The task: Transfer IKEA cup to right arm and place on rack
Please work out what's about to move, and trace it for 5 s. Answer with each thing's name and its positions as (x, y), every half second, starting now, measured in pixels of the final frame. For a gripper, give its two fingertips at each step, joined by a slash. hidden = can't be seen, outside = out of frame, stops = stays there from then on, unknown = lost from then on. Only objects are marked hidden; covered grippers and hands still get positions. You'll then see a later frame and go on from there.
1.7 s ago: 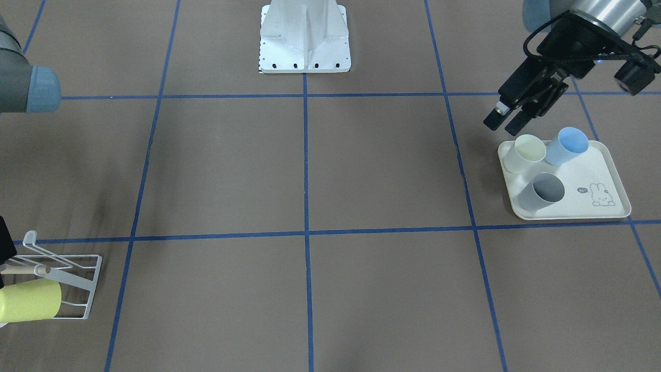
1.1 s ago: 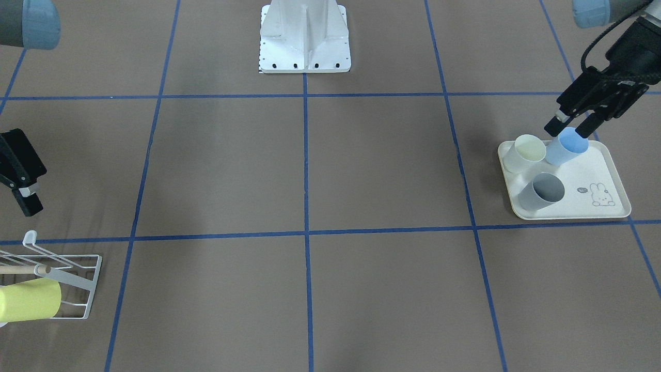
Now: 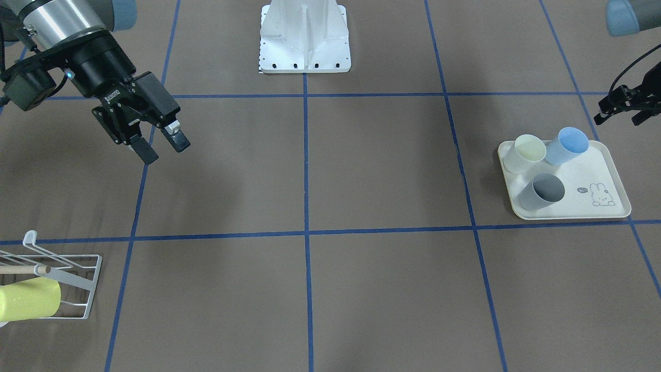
light blue cup: (567, 147) (567, 147) (567, 147) (567, 147) (565, 147) (572, 148) (586, 150) (620, 158) (641, 168) (571, 177) (501, 187)
robot's left gripper: (632, 123)/(597, 122) (624, 129)/(590, 130) (608, 131)/(575, 132) (607, 139)/(574, 139) (607, 146)/(576, 146) (594, 149)/(581, 149) (596, 146)/(595, 146) (643, 146)/(643, 146) outside (657, 170)/(656, 170) (528, 181)/(527, 181)
robot's right gripper: (182, 149)/(153, 161) (195, 140)/(167, 155) (195, 138)/(168, 153) (195, 139)/(168, 154) (196, 140)/(169, 155) (197, 140)/(170, 155) (198, 141)/(170, 156) (197, 144)/(170, 158) (200, 143)/(172, 157) (207, 138)/(180, 153) (216, 132)/(192, 148)

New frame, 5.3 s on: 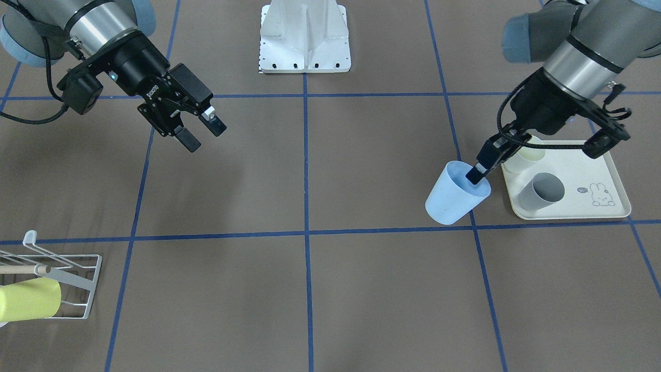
light blue cup: (456, 193) (416, 166) (375, 139) (335, 112) (317, 107) (302, 103) (293, 102) (285, 100) (278, 99) (274, 97) (272, 98)
robot's left gripper: (475, 180)/(474, 180) (401, 164)/(401, 164) (360, 139)/(360, 139) (334, 107)/(334, 107) (313, 96)/(313, 96) (304, 99)/(305, 98) (295, 93)/(296, 93) (288, 94)/(288, 94) (282, 93)/(282, 93) (279, 92)/(279, 91) (274, 88)/(274, 88)
robot's right gripper: (221, 132)/(197, 148) (227, 119)/(211, 138) (234, 99)/(226, 122) (245, 88)/(242, 111) (255, 91)/(253, 112) (259, 90)/(257, 111) (262, 92)/(260, 113) (265, 92)/(262, 113) stops

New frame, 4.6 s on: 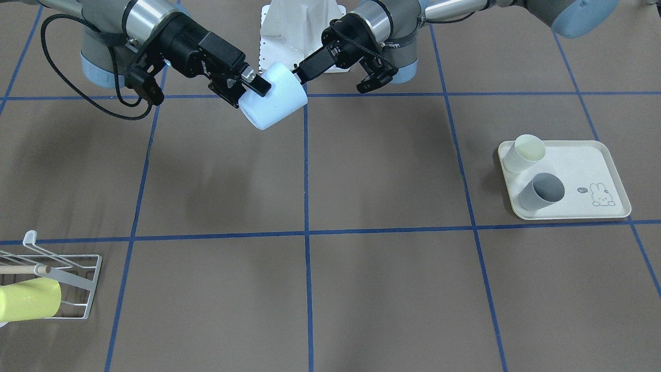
light blue cup: (273, 97) (271, 99) (270, 100) (262, 104) (219, 133) (157, 177) (102, 216) hidden hidden hidden hidden
robot's left gripper: (278, 91)/(278, 91) (274, 88)/(274, 88) (270, 91)/(274, 87) (271, 89)/(282, 77) (272, 90)/(282, 77) (279, 106)/(276, 83) (297, 129)/(277, 109) (328, 147)/(302, 136) (353, 151)/(322, 144) (362, 151)/(332, 145) (366, 150)/(336, 144)
robot's right gripper: (267, 91)/(265, 112) (267, 94)/(264, 114) (271, 102)/(268, 117) (267, 104)/(265, 119) (238, 128)/(236, 143) (183, 174)/(177, 189) (102, 225)/(87, 235) (15, 259)/outside outside outside outside

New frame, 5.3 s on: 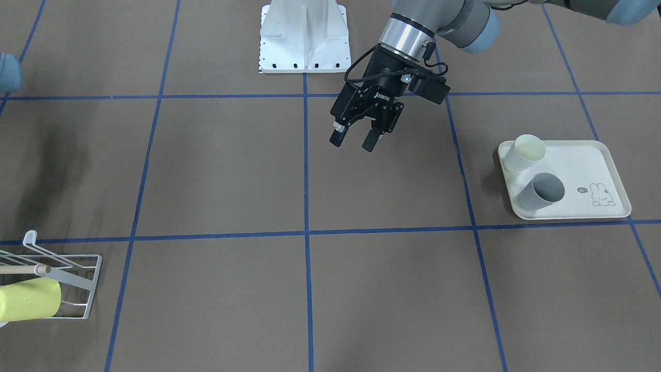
robot's left gripper: (366, 150)/(336, 144) (365, 150)/(336, 144) (364, 148)/(334, 143) (364, 148)/(334, 142) (364, 148)/(334, 142) (368, 144)/(338, 137) (418, 137)/(385, 135) (505, 139)/(467, 140) (548, 146)/(508, 148) (579, 168)/(540, 168) (595, 186)/(558, 186)
robot's right gripper: outside outside outside outside outside outside outside (41, 178)/outside (147, 160)/(119, 175) (210, 157)/(183, 171) (239, 154)/(211, 168)

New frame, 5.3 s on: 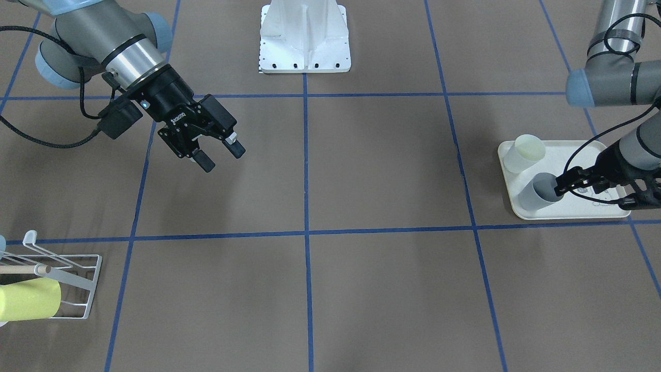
grey cup: (540, 192) (540, 192) (540, 192) (554, 193) (573, 195) (575, 199) (523, 208) (471, 217) (431, 205) (391, 175) (346, 137)
robot's left gripper: (594, 190)/(558, 192) (588, 192)/(553, 194) (580, 192)/(552, 193) (561, 190)/(560, 190) (584, 183)/(583, 183) (607, 194)/(607, 194) (565, 204)/(564, 204) (489, 207)/(489, 207) (435, 193)/(435, 193) (385, 158)/(386, 158) (346, 127)/(346, 127)
robot's right gripper: (240, 154)/(213, 168) (239, 155)/(212, 168) (238, 155)/(211, 168) (238, 155)/(211, 168) (239, 155)/(211, 168) (241, 152)/(213, 166) (243, 149)/(217, 162) (247, 136)/(226, 151) (247, 118)/(235, 135) (249, 105)/(242, 123) (253, 99)/(247, 118)

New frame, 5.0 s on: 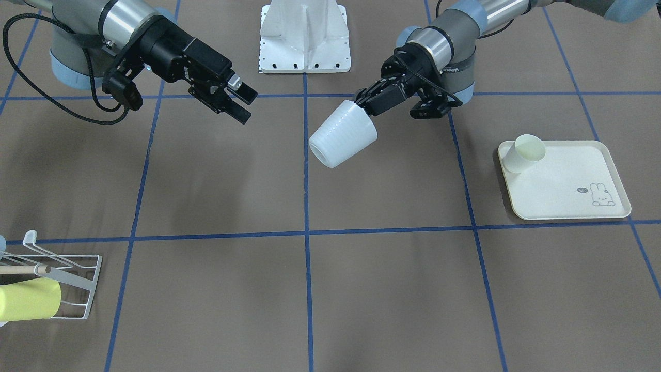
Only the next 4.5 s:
grey cup: (343, 134) (317, 127) (300, 121) (289, 117) (282, 113) (278, 110) (275, 107) stops
robot's left gripper: (343, 126)/(344, 126) (312, 117)/(313, 117) (299, 112)/(299, 112) (290, 109)/(290, 109) (283, 103)/(283, 103) (281, 101)/(281, 101) (278, 99)/(279, 99) (275, 97)/(276, 97) stops
robot's right gripper: (254, 99)/(248, 118) (265, 101)/(258, 119) (269, 104)/(261, 122) (269, 108)/(262, 125) (270, 108)/(262, 125) (270, 108)/(262, 125) (270, 108)/(262, 125) (271, 108)/(263, 125) (270, 109)/(262, 126) (275, 118)/(269, 130)

